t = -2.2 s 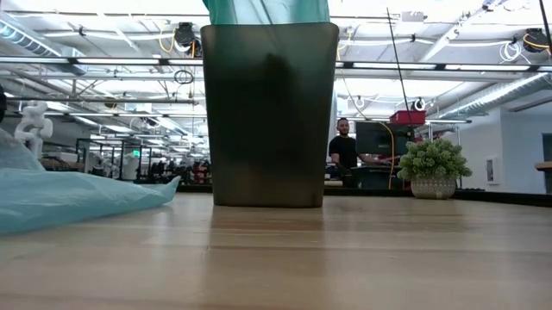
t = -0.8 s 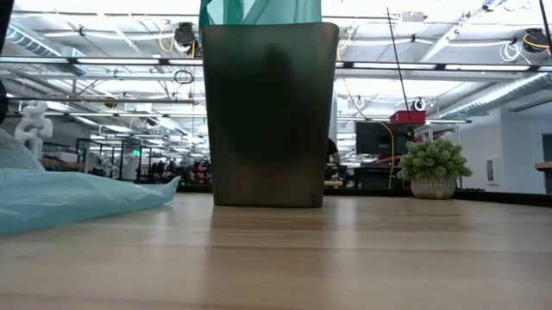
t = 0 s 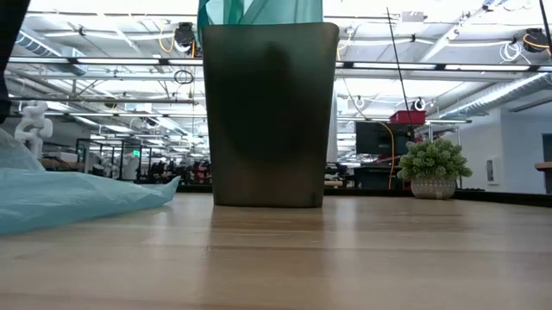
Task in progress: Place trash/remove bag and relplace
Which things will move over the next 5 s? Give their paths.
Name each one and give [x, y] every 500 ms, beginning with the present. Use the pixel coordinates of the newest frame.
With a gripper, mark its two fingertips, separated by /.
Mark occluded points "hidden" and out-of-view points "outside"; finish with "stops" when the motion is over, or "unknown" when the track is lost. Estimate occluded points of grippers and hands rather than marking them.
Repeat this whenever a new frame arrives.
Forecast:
green trash bag: [265, 62] [265, 62] [264, 61] [264, 61] [264, 67] [265, 72] [265, 79] [265, 86] [264, 84] [263, 75] [268, 67]

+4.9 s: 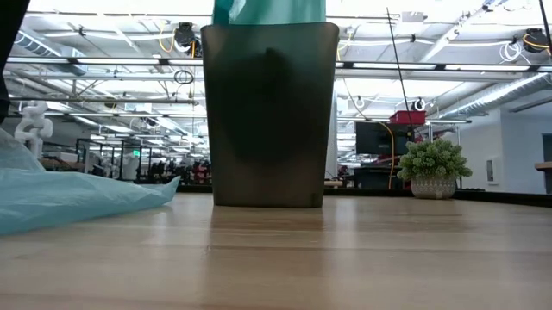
green trash bag: [268, 65] [268, 71] [272, 85] [274, 96] stops
robot's left gripper: outside outside outside outside outside [258, 22]/[259, 20] [266, 56]/[267, 45] [267, 39]/[267, 35] [260, 28]/[260, 27] [268, 39]/[268, 36] [271, 51]/[271, 39]

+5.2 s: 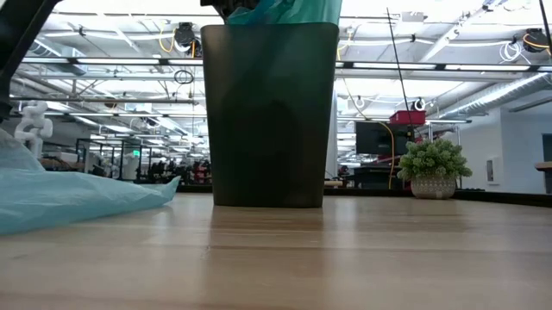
green trash bag: [274, 96] [275, 93] [271, 77] [268, 64] [268, 60] [269, 64] [269, 66] [268, 58] [266, 51] [268, 46] [269, 45]
robot's left gripper: [272, 47]/[272, 45] outside outside outside outside outside outside outside outside outside outside

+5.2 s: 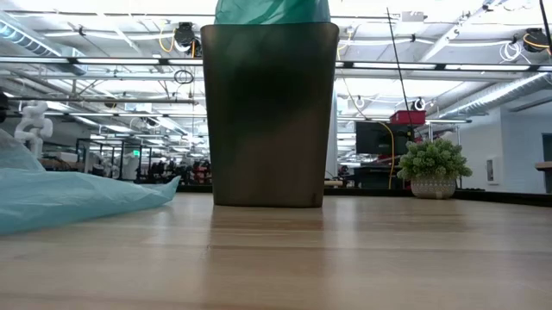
green trash bag: [269, 45] [270, 45] [270, 45] [270, 45] [270, 45] [270, 45] [270, 45] [272, 44] [273, 42] [273, 40] [274, 28]

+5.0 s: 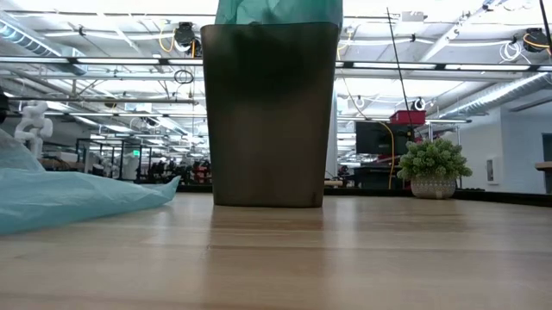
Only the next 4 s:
green trash bag: [274, 28] [273, 29] [273, 32] [273, 31] [272, 41] [270, 69] [267, 88] stops

